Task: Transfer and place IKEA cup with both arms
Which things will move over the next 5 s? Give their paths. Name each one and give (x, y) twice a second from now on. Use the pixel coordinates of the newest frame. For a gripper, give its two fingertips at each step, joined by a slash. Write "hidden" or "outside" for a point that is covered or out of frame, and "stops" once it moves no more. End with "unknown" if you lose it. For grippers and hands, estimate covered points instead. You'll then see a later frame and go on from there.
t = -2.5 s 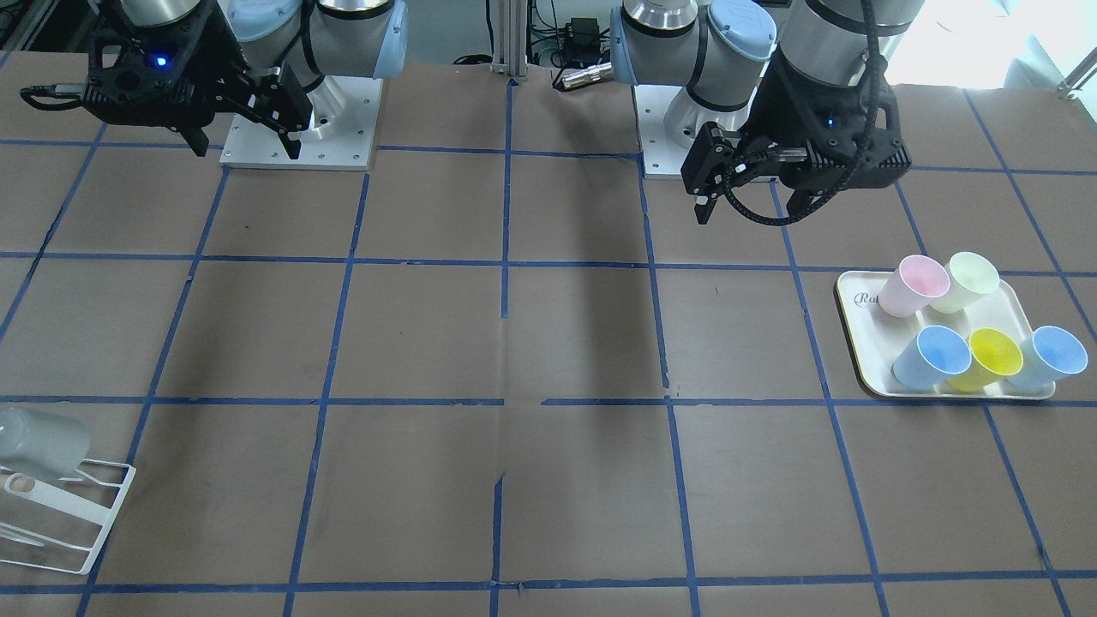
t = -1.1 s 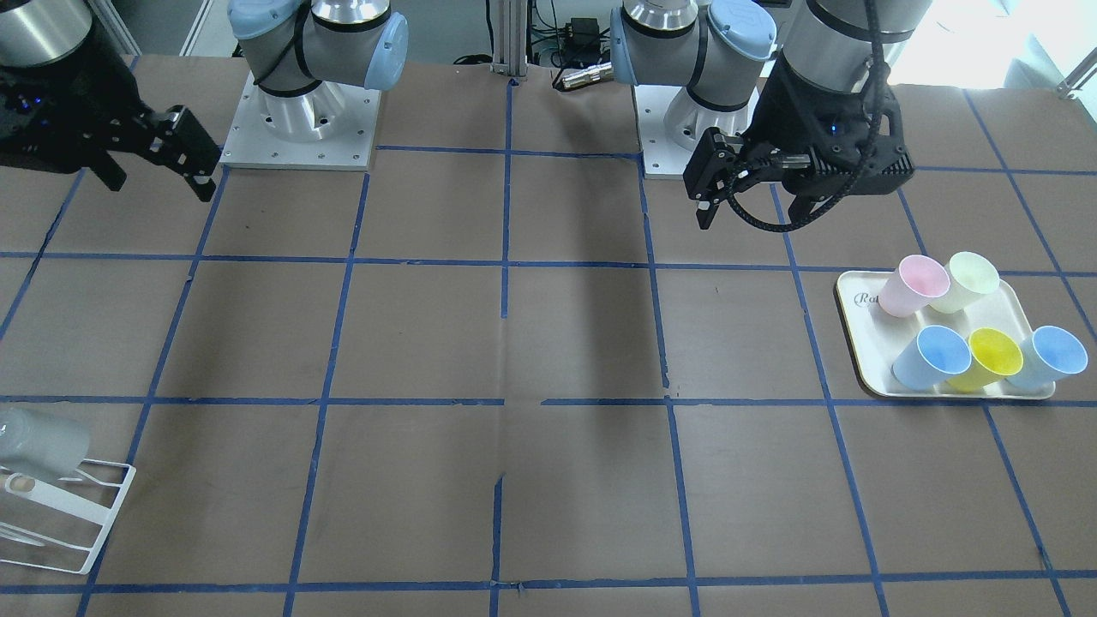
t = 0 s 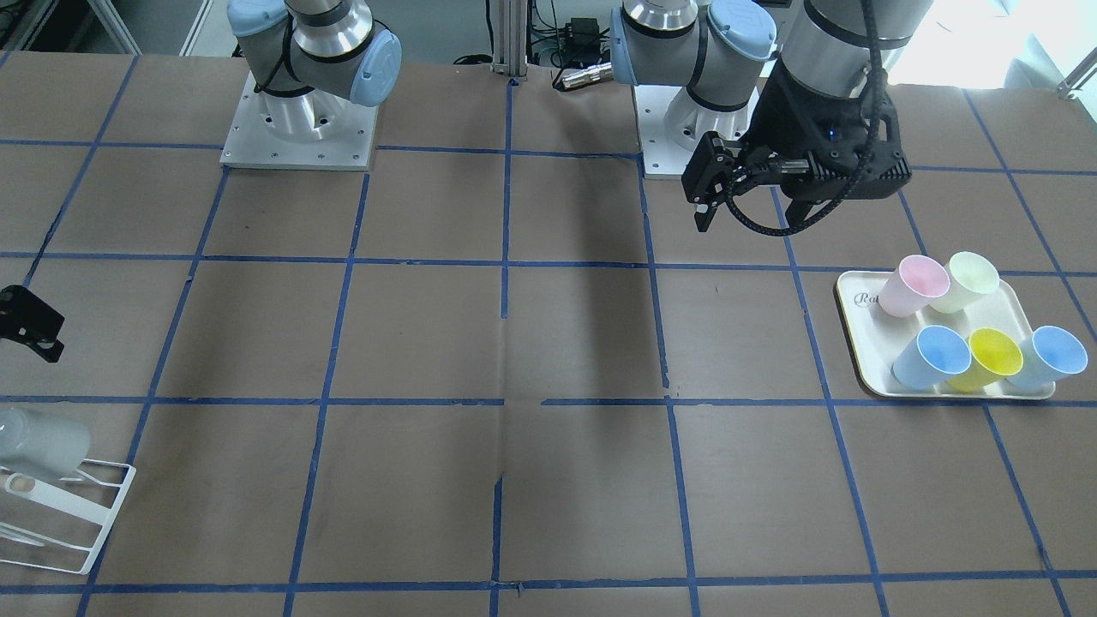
light gray cup: (39, 442) (39, 442) (39, 442) (39, 442) (39, 442) (39, 442) (38, 441) (36, 441) (28, 437) (16, 432) (30, 391)
robot's right gripper: (59, 355)/outside (56, 394)/outside (61, 415)/outside (54, 426)/outside (58, 432)/outside (60, 435)/outside (60, 439)/outside (48, 444)/outside (44, 443)/outside (28, 435)/outside outside

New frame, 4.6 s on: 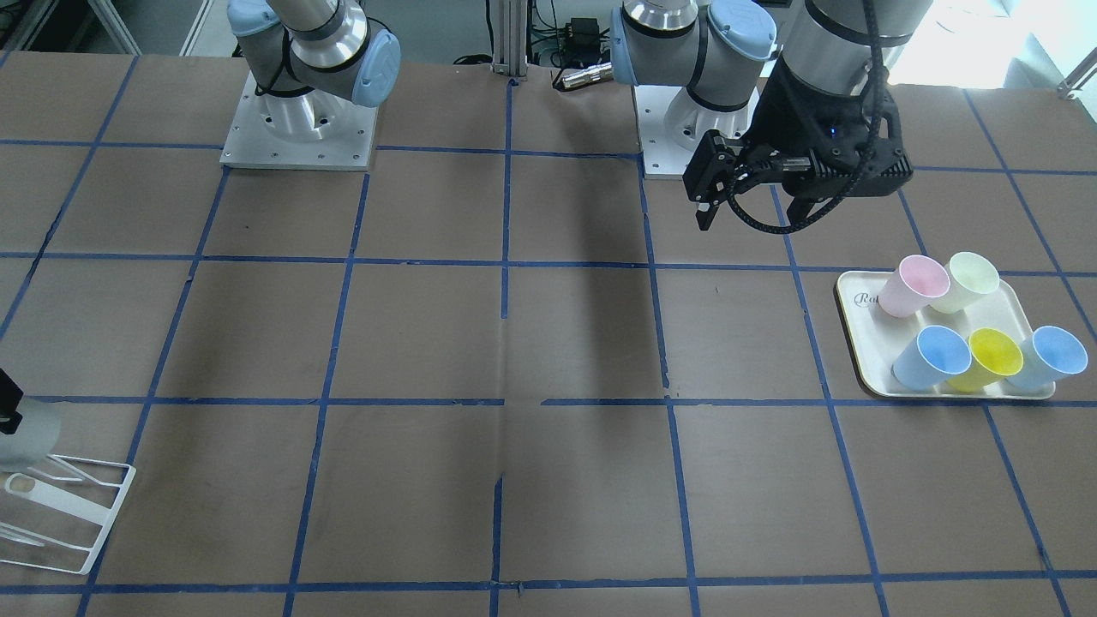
light gray cup: (12, 430) (37, 376) (70, 321) (184, 271) (298, 221) (389, 180) (430, 160) (441, 149) (451, 138) (468, 126) (497, 112)
robot's left gripper: (788, 222)/(705, 225) (787, 222)/(705, 225) (786, 221)/(704, 224) (757, 213)/(695, 209) (660, 187)/(633, 159) (586, 162)/(587, 104) (528, 160)/(521, 100) (514, 127)/(511, 57) (514, 133)/(511, 57) (502, 131)/(496, 53) (491, 119)/(484, 48)
robot's right gripper: (17, 427)/outside outside (83, 300)/(27, 313) (226, 238)/(199, 267) (311, 182)/(304, 228) (363, 157)/(365, 207) (399, 137)/(403, 188) (407, 116)/(410, 171) (414, 111)/(417, 166) (457, 91)/(458, 149) (463, 87)/(464, 146)

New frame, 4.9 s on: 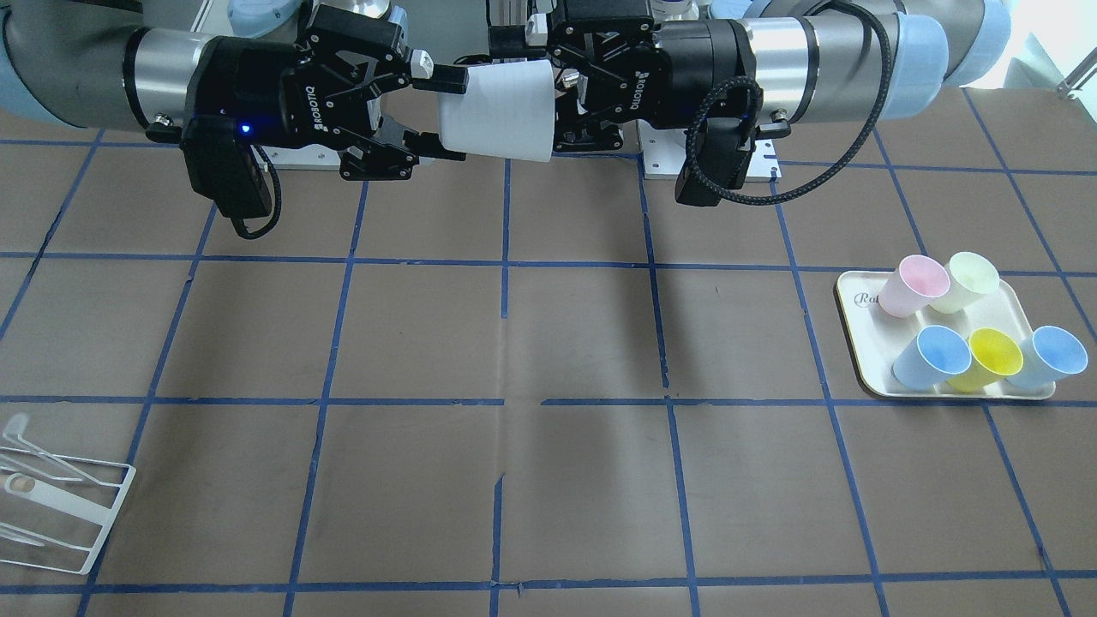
light gray cup: (497, 111) (495, 113) (494, 115) (492, 118) (491, 121) (493, 127) (500, 138) (531, 183) (619, 254) (758, 289) (934, 250)
robot's left gripper: (491, 120)/(484, 50) (493, 116)/(487, 46) (491, 120)/(484, 65) (490, 116)/(483, 68) (485, 106)/(481, 80) (483, 93)/(482, 87) (483, 90)/(482, 85) (511, 156)/(510, 153) (591, 269)/(589, 268) (736, 288)/(733, 289) (907, 255)/(903, 255)
robot's right gripper: (463, 87)/(464, 146) (460, 88)/(462, 147) (459, 89)/(461, 148) (459, 89)/(461, 148) (459, 88)/(460, 147) (451, 78)/(454, 154) (417, 79)/(421, 157) (339, 110)/(333, 173) (301, 138)/(269, 178) (261, 182)/(199, 188) (278, 219)/(202, 206)

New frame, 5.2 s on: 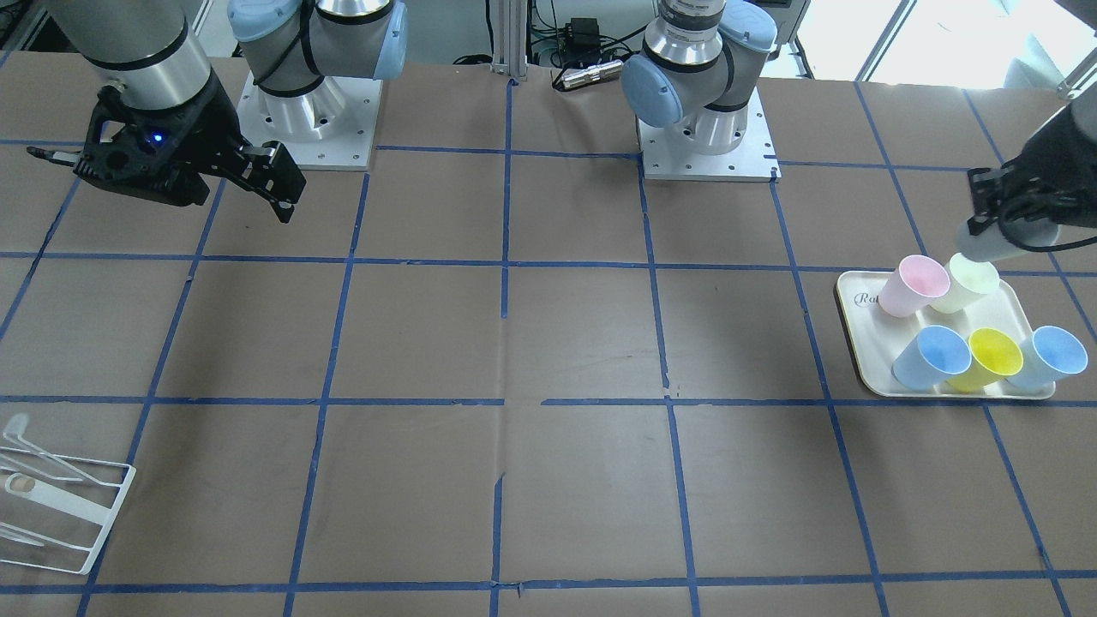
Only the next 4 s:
light gray cup: (1001, 235) (1047, 226) (1050, 256) (1053, 286) (1038, 302) (1016, 310) stops
robot's left gripper: (959, 236)/(956, 236) (1047, 216)/(1044, 215) (1052, 248)/(1050, 248) (1042, 284)/(1040, 284) (1027, 297)/(1025, 296) (1030, 306)/(1013, 301) (1052, 290)/(1025, 284) (1060, 263)/(1005, 251) (922, 265)/(846, 250)
robot's right gripper: (285, 217)/(209, 202) (293, 180)/(214, 171) (302, 172)/(223, 167) (311, 173)/(233, 170) stops

